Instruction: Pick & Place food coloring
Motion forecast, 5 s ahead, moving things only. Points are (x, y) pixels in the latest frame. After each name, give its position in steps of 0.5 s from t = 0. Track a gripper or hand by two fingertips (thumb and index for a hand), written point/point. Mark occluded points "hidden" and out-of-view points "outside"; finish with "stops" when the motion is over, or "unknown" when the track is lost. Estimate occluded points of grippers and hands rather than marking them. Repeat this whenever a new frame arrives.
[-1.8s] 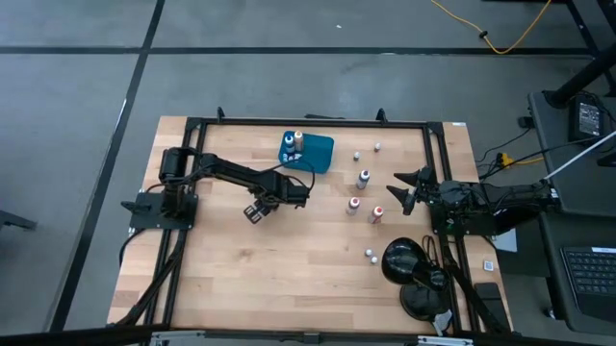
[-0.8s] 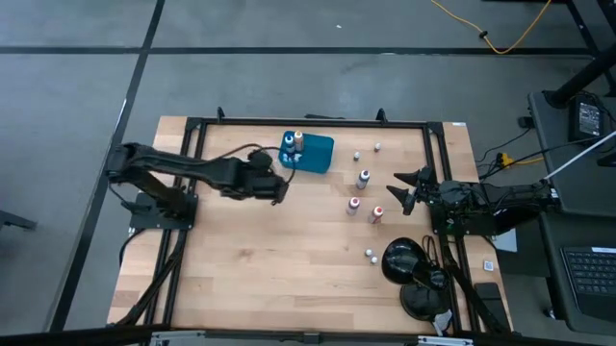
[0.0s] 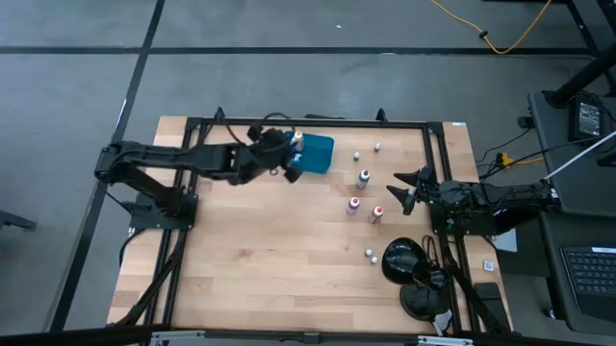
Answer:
robot's left gripper: (293, 137)/(295, 140) (302, 139)/(305, 141) (301, 145)/(304, 147) (301, 142)/(304, 144) (297, 146)/(300, 148) (298, 148)/(303, 151) (302, 146)/(310, 151) (312, 135)/(319, 142) (284, 141)/(292, 151) (251, 162)/(256, 173) (246, 174)/(250, 187)

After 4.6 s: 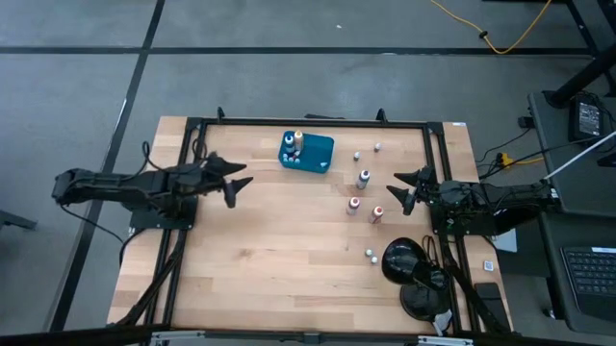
robot's right gripper: (387, 186)/(394, 175) (387, 186)/(394, 175) (387, 186)/(394, 175) (387, 186)/(394, 175) (387, 186)/(394, 175) (387, 186)/(394, 175) (387, 184)/(395, 175) (388, 182)/(395, 173) (399, 160)/(409, 147) (406, 113)/(425, 110) (401, 94)/(421, 94)

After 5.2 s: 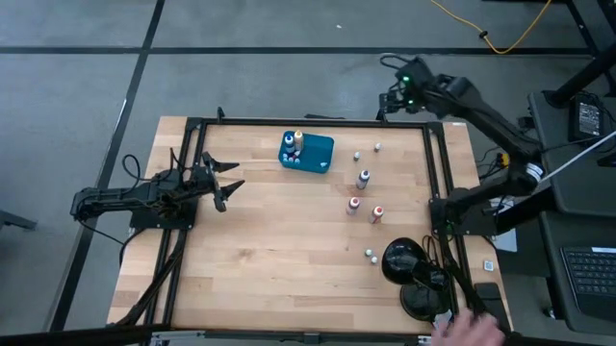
human hand: (502, 338)/(492, 317) (429, 339)/(431, 298) (401, 341)/(393, 291) (391, 343)/(398, 310) (389, 343)/(399, 315) (389, 344)/(399, 316) (389, 344)/(399, 317) outside outside outside outside
robot's right gripper: (389, 103)/(408, 102) (378, 132)/(395, 132) (369, 144)/(385, 143) (367, 147)/(383, 145) (371, 147)/(381, 146) (375, 147)/(379, 146) (371, 135)/(374, 135) (333, 134)/(335, 132) (307, 158)/(309, 156) (302, 163)/(303, 160) (301, 165)/(304, 160)

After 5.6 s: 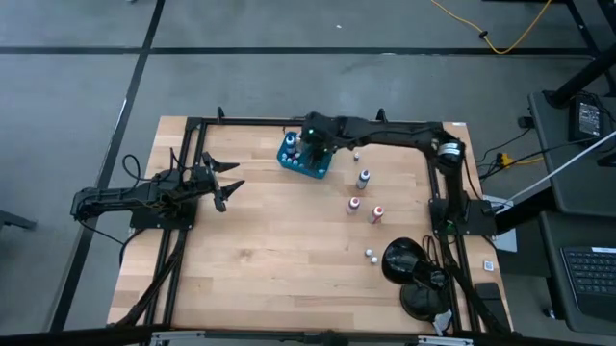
human hand: outside (354, 344)/(349, 334) (364, 344)/(371, 338) (366, 344)/(373, 340) (366, 344)/(373, 341) (358, 344)/(362, 340) (342, 344)/(338, 337) outside outside outside outside
robot's right gripper: (309, 153)/(313, 147) (338, 140)/(347, 135) (350, 150)/(364, 145) (350, 157)/(363, 154) (351, 157)/(361, 154) (354, 154)/(357, 153) (340, 135)/(343, 133) (324, 133)/(326, 130) (308, 159)/(310, 156) (307, 167)/(309, 164) (307, 169)/(311, 163)

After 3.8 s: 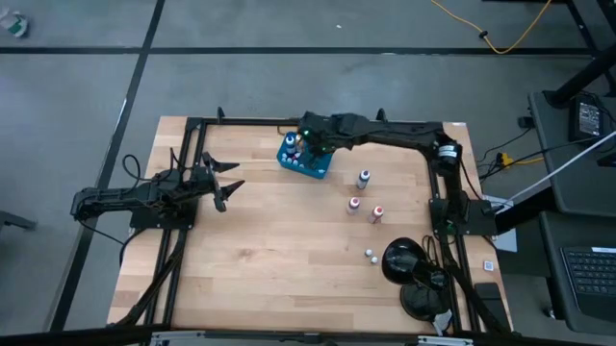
robot's right gripper: (313, 149)/(315, 146) (306, 165)/(308, 162) (307, 169)/(310, 164) (308, 163)/(313, 156) (316, 159)/(323, 150) (333, 217)/(338, 199) (344, 253)/(348, 235) (357, 255)/(363, 239) (366, 261)/(374, 245) (365, 260)/(373, 245) (370, 258)/(374, 251)

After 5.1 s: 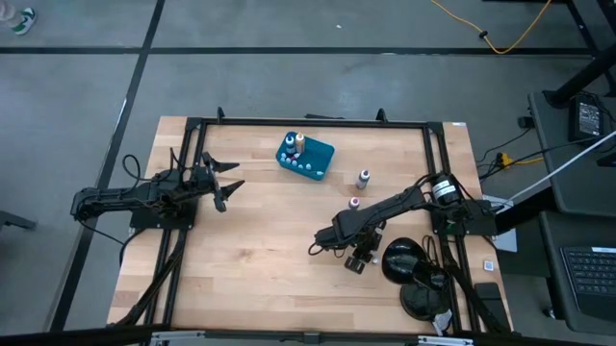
robot's right gripper: (373, 259)/(377, 252) (369, 258)/(372, 253) (369, 260)/(373, 252) (364, 260)/(369, 251) (366, 256)/(368, 251) (355, 238)/(357, 234) (335, 185)/(338, 181) (326, 168)/(328, 164) (318, 167)/(320, 163) (320, 174)/(322, 170) (321, 176)/(323, 171)

